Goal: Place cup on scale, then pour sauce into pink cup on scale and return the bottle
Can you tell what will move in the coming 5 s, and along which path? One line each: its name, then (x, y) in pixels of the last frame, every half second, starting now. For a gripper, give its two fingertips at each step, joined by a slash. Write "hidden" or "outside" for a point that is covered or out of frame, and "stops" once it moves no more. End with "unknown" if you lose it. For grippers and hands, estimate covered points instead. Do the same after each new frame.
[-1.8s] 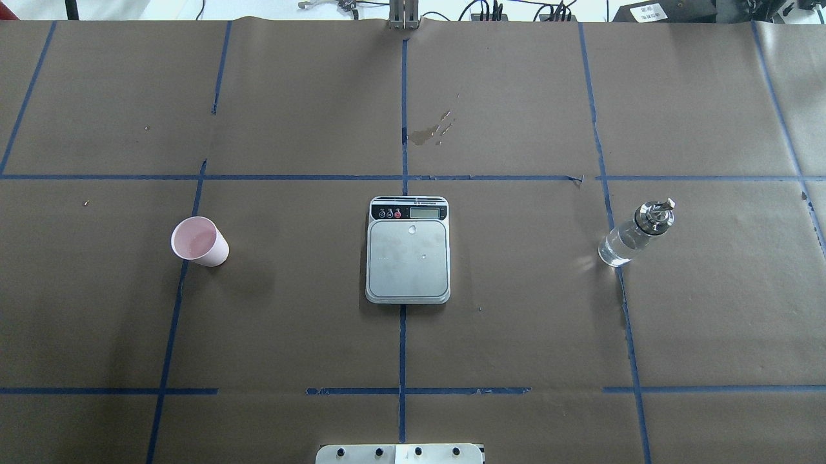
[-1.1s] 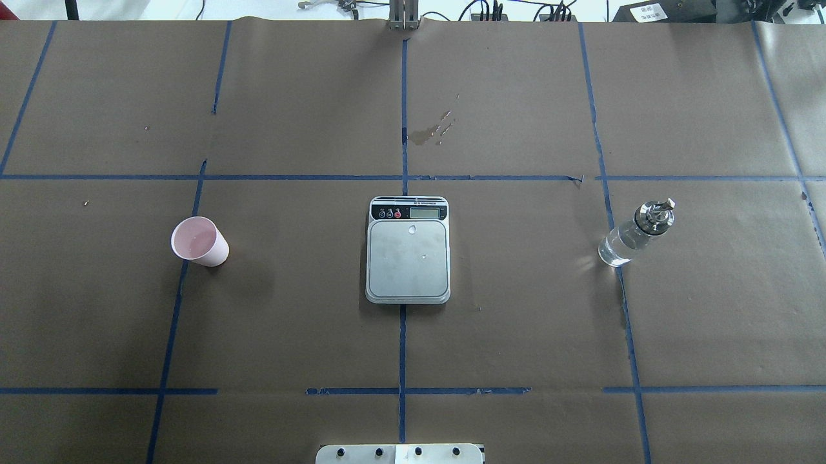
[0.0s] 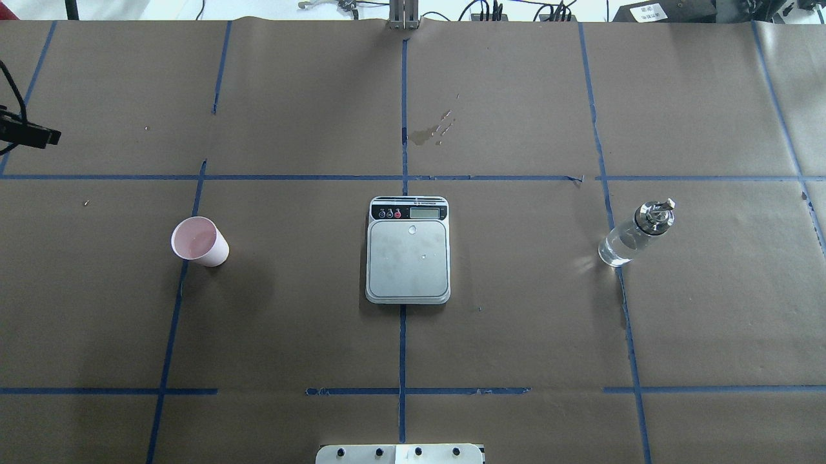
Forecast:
pink cup: (200, 242) (200, 242) (200, 242) (200, 242) (200, 242) (200, 242) (200, 242) (208, 239) (241, 222) (327, 222) (390, 231)
robot's left gripper: (8, 114)/(57, 137) (116, 174)/(163, 174) (157, 207)/(203, 203) (152, 216)/(200, 211) (152, 231)/(200, 226) (156, 240)/(202, 236) (173, 245)/(196, 243) (186, 248)/(188, 248) (218, 226)/(220, 226) (303, 209)/(304, 208) (375, 243)/(377, 242)

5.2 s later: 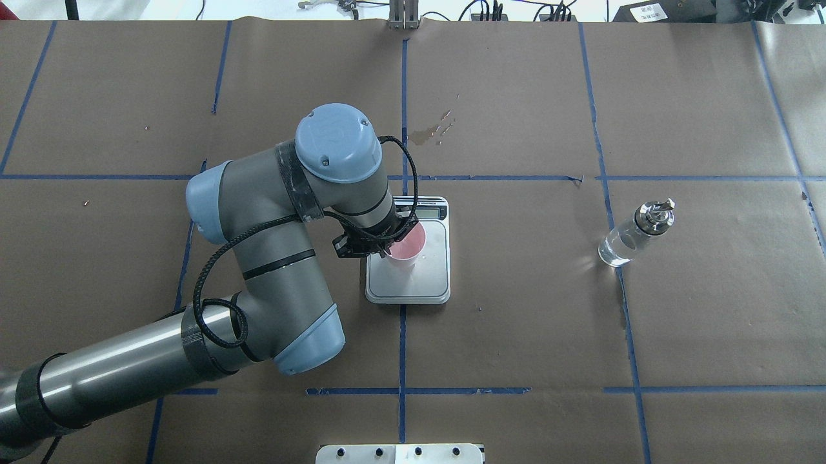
robot's left gripper: (383, 252)/(385, 251) (386, 258)/(389, 257) (361, 264)/(392, 252) (303, 204)/(360, 184) (185, 120)/(248, 109) (124, 90)/(189, 84) (111, 81)/(178, 75) (31, 75)/(100, 81) outside outside outside
robot's right gripper: outside outside outside outside (806, 147)/outside (717, 190)/(774, 203) (666, 226)/(723, 236) (627, 258)/(680, 264) (620, 253)/(670, 256) (604, 248)/(654, 249) (595, 243)/(645, 244)

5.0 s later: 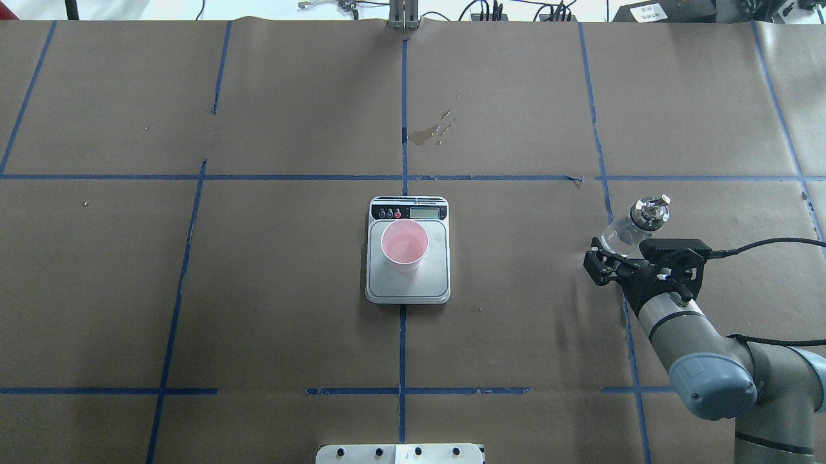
clear glass bottle with metal spout: (632, 231) (632, 231) (632, 230) (633, 225) (635, 216) (627, 191) (579, 173) (543, 176) (526, 187) (514, 187) (507, 176)
robot's right gripper: (595, 243)/(645, 244) (598, 241)/(648, 240) (604, 233)/(654, 232) (606, 226)/(655, 226) (614, 210)/(651, 208) (606, 186)/(645, 177) (556, 173)/(593, 156) (514, 180)/(541, 152) (503, 200)/(516, 171) (504, 195)/(506, 168) (499, 185)/(491, 160)

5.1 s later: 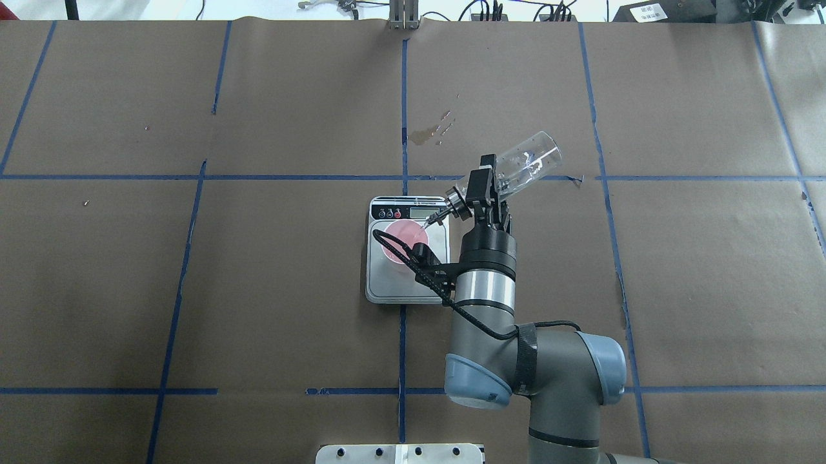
clear glass bottle with metal spout: (506, 174) (500, 159) (504, 168) (500, 185) (490, 198) (504, 202) (542, 204) (599, 208) (629, 212) (636, 213) (635, 216)
robot's right gripper: (500, 183)/(489, 158) (498, 164)/(479, 141) (497, 173)/(490, 147) (490, 191)/(498, 164) (471, 204)/(497, 178) (473, 206)/(511, 189) (528, 200)/(567, 190) (573, 201)/(609, 201) (616, 204)/(652, 205) stops

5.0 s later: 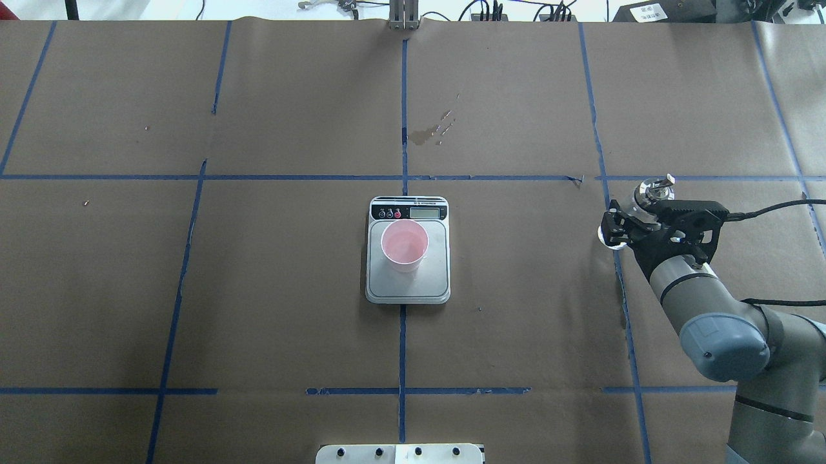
robot's right gripper: (614, 206)/(649, 207) (618, 209)/(654, 210) (617, 212)/(653, 213) (614, 214)/(650, 215) (607, 216)/(655, 217) (602, 227)/(651, 227) (609, 263)/(660, 262) (639, 307)/(698, 309) (688, 277)/(755, 276) (777, 217)/outside outside

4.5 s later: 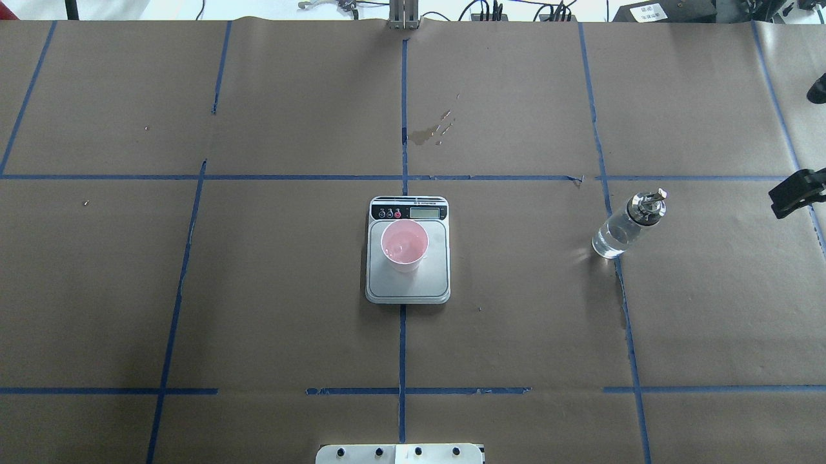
robot's right gripper: (783, 214)/outside outside outside outside outside outside outside stops

